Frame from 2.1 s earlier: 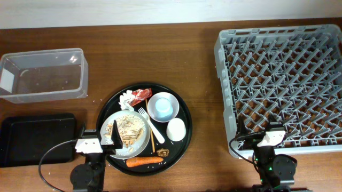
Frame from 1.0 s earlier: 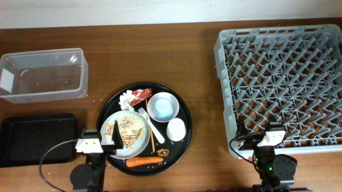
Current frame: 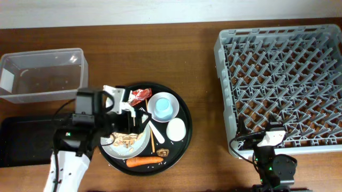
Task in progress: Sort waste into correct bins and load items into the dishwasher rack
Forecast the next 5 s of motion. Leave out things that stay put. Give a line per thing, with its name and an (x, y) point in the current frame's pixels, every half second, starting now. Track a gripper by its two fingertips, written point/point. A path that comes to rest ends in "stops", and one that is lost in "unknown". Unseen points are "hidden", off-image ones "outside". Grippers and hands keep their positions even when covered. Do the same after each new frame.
white plate: (125, 134) (125, 134) (125, 134) (125, 134) (125, 134) (125, 134) (122, 134) (119, 136) (114, 130) (97, 118) (67, 114)
rice and peanut shells: (125, 131) (125, 131) (125, 131) (125, 131) (125, 131) (125, 131) (122, 131) (118, 131) (112, 126) (94, 115) (66, 117)
crumpled white napkin: (127, 100) hidden (127, 100) (127, 100) (127, 100) (127, 100) (127, 100) (122, 101) hidden hidden (120, 103)
red wrapper: (139, 97) (139, 97) (139, 97) (139, 97) (139, 97) (139, 97) (140, 96) (135, 97) hidden hidden (132, 98)
robot's left gripper: (129, 112)/(151, 115) (132, 123)/(155, 127) (136, 135)/(150, 136) (134, 141)/(148, 141) (138, 143)/(151, 145) (137, 143)/(149, 145) (141, 144)/(145, 145) (142, 144)/(142, 144) (139, 136)/(139, 136) (122, 117)/(122, 117) (92, 101)/(92, 101)

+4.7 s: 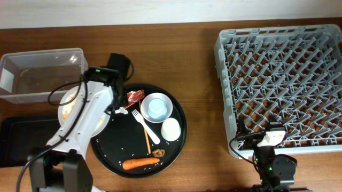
white plate: (84, 112) (56, 115) (44, 117) (41, 117) (31, 121) (32, 119) (33, 119) (36, 118) (58, 114) (97, 115) (113, 129)
rice and peanut shells: (81, 110) (56, 122) (49, 130) (45, 138) stops
robot's left gripper: (111, 107)/(111, 107) (77, 99)/(77, 99) (45, 99)/(45, 99) (37, 97)/(37, 97) (15, 105)/(15, 105) (18, 104)/(18, 104) (14, 104)/(14, 104) (16, 103)/(16, 103) (28, 99)/(28, 99) (117, 108)/(117, 108) (138, 123)/(138, 123)

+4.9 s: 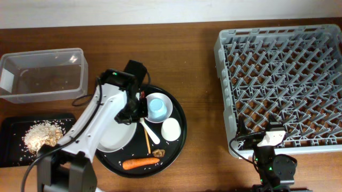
white plate: (112, 128) (116, 134) (118, 137) (116, 137) (116, 137) (116, 137) (116, 137) (116, 137) (116, 137) (116, 136) (115, 132)
robot's left gripper: (137, 121)/(137, 121) (138, 132)/(139, 132) (133, 135)/(138, 135) (151, 152)/(161, 154) (140, 151)/(152, 153) (129, 155)/(147, 155) (137, 166)/(161, 154) (139, 170)/(148, 146) (136, 171)/(142, 147) (138, 167)/(142, 149) (140, 162)/(141, 157)

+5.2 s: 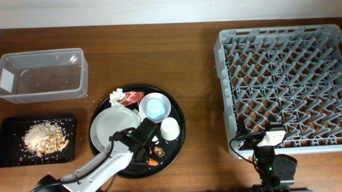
orange carrot: (141, 157) (116, 136) (84, 127) (41, 134) (39, 136) (39, 136) (39, 136) (39, 136) hidden hidden hidden
brown food scrap: (159, 151) (159, 151) (159, 151) (159, 151) (159, 151) (159, 151) (160, 151) (159, 152) (139, 148) (106, 141) (73, 134)
robot's left gripper: (140, 163)/(142, 158) (140, 149)/(142, 144) (58, 123)/(58, 118) (41, 143)/(39, 135) (64, 139)/(65, 123) (135, 154)/(147, 145) (150, 153)/(161, 146) (153, 155)/(161, 151) (157, 154)/(159, 153) (115, 120)/(117, 118) (54, 138)/(54, 133)

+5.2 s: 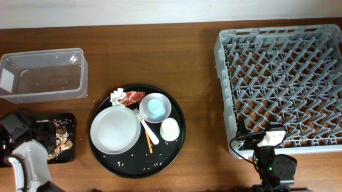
crumpled white napkin: (118, 97) (118, 97) (118, 97) (118, 98) (118, 96) (102, 82) (48, 85) (43, 85) (38, 85) (38, 85) hidden
red wrapper: (131, 98) (131, 98) (131, 98) (131, 98) (130, 98) (128, 99) (128, 99) (129, 99) (129, 100) (129, 100) (103, 81)
robot's left gripper: (50, 141)/(50, 132) (68, 95)/(79, 78) (91, 87)/(117, 76) (109, 99)/(126, 93) (117, 100)/(121, 99) (104, 62)/(104, 62) (32, 65)/(53, 47) (111, 80)/(134, 72) (120, 100)/(139, 94) (130, 98)/(137, 95) (132, 94)/(132, 94)

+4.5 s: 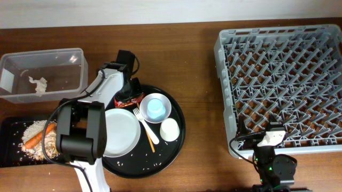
red wrapper: (129, 100) (103, 81) (77, 62) hidden hidden hidden hidden hidden hidden hidden hidden
robot's left gripper: (130, 98)/(137, 95) (132, 94)/(132, 94) (88, 57)/(88, 57) (50, 74)/(69, 55) (103, 93)/(127, 80) (133, 96)/(161, 92) (78, 108)/(101, 90) (66, 109)/(85, 86) (61, 110)/(79, 86) stops
robot's right gripper: (241, 116)/(268, 115) (241, 116)/(268, 115) (241, 116)/(268, 115) (241, 116)/(268, 115) (241, 116)/(268, 115) (241, 116)/(268, 115) (241, 116)/(268, 115) (222, 126)/(242, 114) (221, 115)/(236, 107) (156, 120)/(179, 108) (152, 126)/(174, 115)

